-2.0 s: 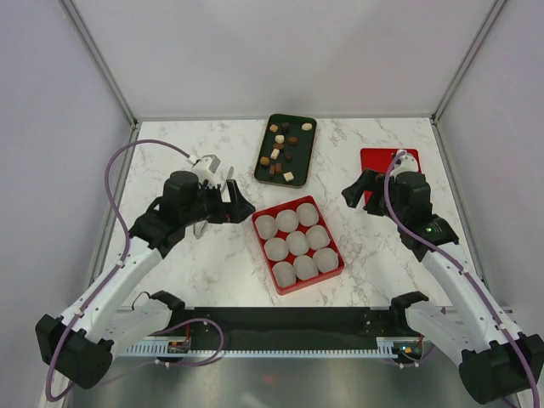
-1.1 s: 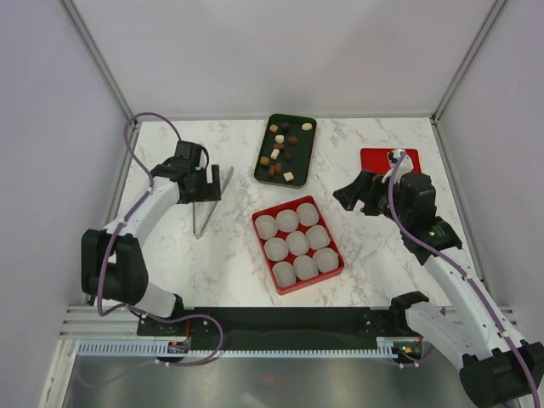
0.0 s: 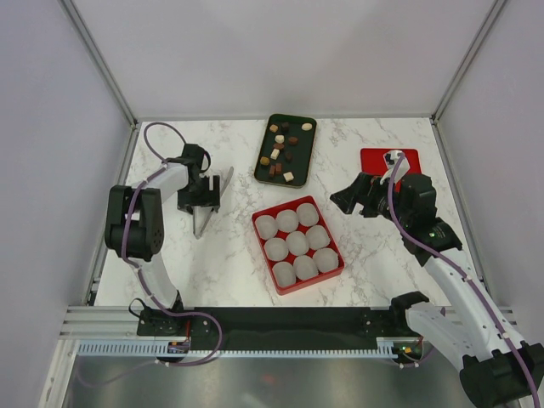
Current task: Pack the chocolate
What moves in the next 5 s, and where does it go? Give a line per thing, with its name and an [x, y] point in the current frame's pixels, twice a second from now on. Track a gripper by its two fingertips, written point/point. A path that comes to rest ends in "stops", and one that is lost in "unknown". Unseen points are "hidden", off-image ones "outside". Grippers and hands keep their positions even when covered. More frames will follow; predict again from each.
metal tongs: [206, 201] [206, 201] [206, 201] [206, 196] [209, 195] [207, 198] [216, 211] [219, 212] [218, 212] stops
robot's left gripper: [193, 212]/[216, 211] [193, 213]/[214, 211] [195, 213]/[212, 212] [196, 205]/[211, 205] [195, 198]/[210, 199] [194, 205]/[208, 207] [205, 221]/[222, 221] [204, 225]/[230, 224] [205, 225]/[227, 223] stops

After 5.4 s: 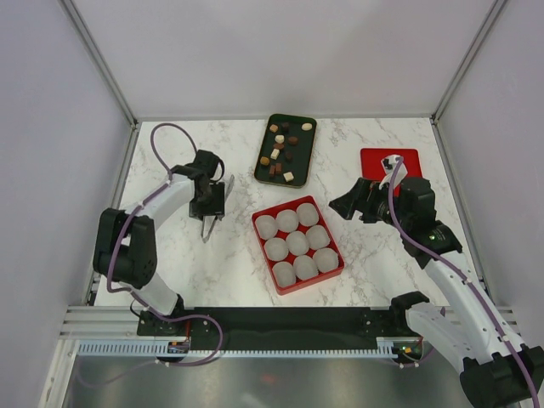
metal tongs: [214, 208] [215, 199] [228, 190] [250, 181] [258, 179] [261, 179] [261, 180] [261, 175] [270, 192] [284, 226] [286, 225]
dark brown oblong chocolate: [272, 171] [272, 171] [272, 171] [272, 171] hidden hidden hidden hidden [292, 173] [310, 210] [309, 212]
robot's left gripper: [204, 219]/[220, 218] [202, 205]/[217, 206] [215, 196]/[230, 199] [240, 183]/[254, 186] [247, 182]/[259, 186] [250, 186]/[261, 189] [252, 186]/[260, 188] [251, 180]/[258, 182] [263, 199]/[270, 202] [273, 229]/[279, 233] [276, 230]/[283, 234]
robot's right gripper: [331, 203]/[352, 204] [332, 202]/[353, 204] [333, 204]/[354, 205] [335, 203]/[357, 205] [336, 201]/[358, 203] [337, 201]/[360, 203] [337, 200]/[360, 202] [337, 201]/[360, 202] [340, 202]/[364, 203] [343, 204]/[368, 205] [344, 204]/[369, 205]

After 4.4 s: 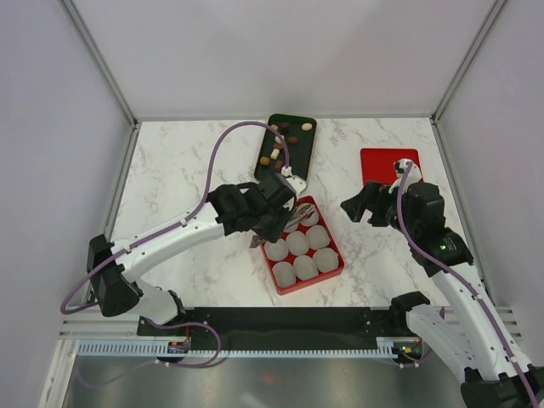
metal tongs: [283, 226] [286, 225] [287, 225] [287, 218] [269, 180] [268, 173] [274, 180] [274, 184] [274, 186] [271, 181] [267, 195]
dark brown oblong chocolate: [310, 210] [310, 211] [309, 217] stops
robot's left gripper: [273, 230]/[279, 234] [276, 230]/[282, 235] [277, 226]/[285, 232] [277, 223]/[286, 229] [261, 187]/[272, 192] [259, 179]/[270, 182] [265, 184]/[277, 188] [264, 189]/[276, 193] [265, 191]/[275, 194] [264, 187]/[272, 190] [256, 197]/[265, 201]

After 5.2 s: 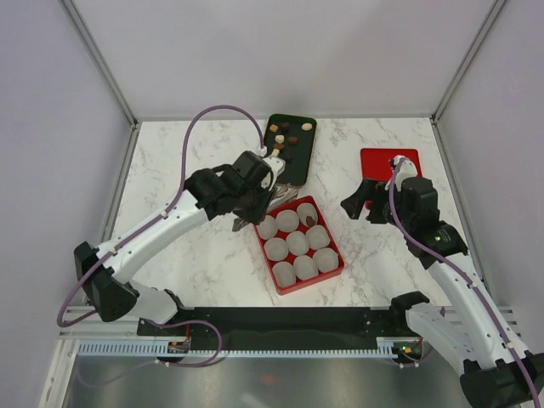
metal tongs: [266, 207] [260, 232] [263, 235] [264, 232] [267, 222] [269, 217] [268, 216] [267, 214] [267, 217] [265, 236] [266, 229]
white square chocolate: [292, 190] [287, 219] [287, 224] [289, 221] [290, 209] [290, 203] [290, 202] [291, 199] [292, 201] [292, 226] [293, 218]
robot's left gripper: [254, 212]/[263, 217] [249, 236]/[257, 242] [251, 238]/[259, 244] [253, 236]/[261, 241] [259, 222]/[267, 227] [259, 220]/[267, 225] [258, 220]/[266, 225] [256, 219]/[265, 224] [256, 219]/[264, 224] [253, 240]/[261, 246] [254, 232]/[262, 237]

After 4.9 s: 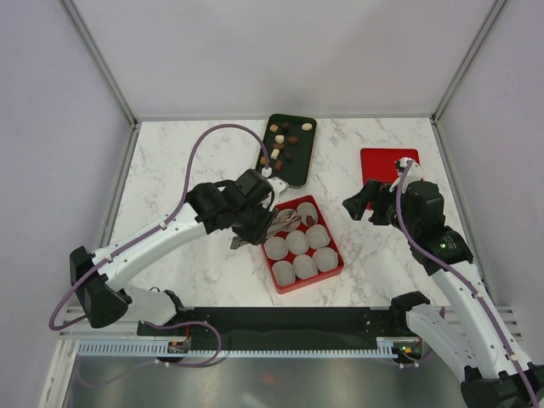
metal tongs: [266, 229] [264, 227] [266, 224] [273, 189] [262, 167] [263, 170] [264, 177] [264, 177] [264, 179] [261, 182] [267, 217]
brown rectangular chocolate: [279, 165] [279, 165] [279, 165] hidden [279, 165] [279, 165] [279, 164] [279, 163] [281, 160] [281, 159] [296, 195]
robot's left gripper: [255, 234]/[263, 239] [252, 230]/[260, 235] [253, 228]/[263, 235] [262, 199]/[273, 206] [246, 165]/[257, 168] [255, 178]/[266, 181] [257, 183]/[266, 186] [255, 183]/[265, 186] [258, 187]/[265, 189] [252, 186]/[259, 188] [257, 225]/[263, 230]

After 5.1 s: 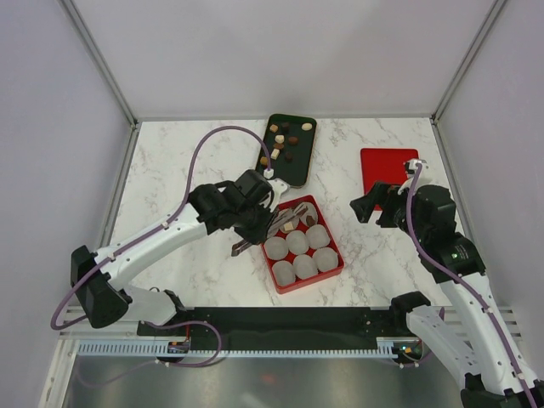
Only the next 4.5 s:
metal tongs: [269, 230] [277, 245] [282, 248] [290, 244] [290, 244] [285, 248] [286, 249] [287, 249] [288, 239] [285, 228]
brown rectangular chocolate: [302, 209] [310, 228] [313, 233] [319, 229] [320, 229] [315, 234] [314, 238] [313, 242] stops
robot's left gripper: [258, 235]/[264, 239] [266, 249]/[272, 255] [268, 255]/[274, 260] [280, 249]/[285, 254] [280, 249]/[285, 254] [274, 253]/[279, 258] [272, 254]/[278, 258] [274, 250]/[282, 257] [276, 242]/[284, 249] [279, 227]/[288, 234]

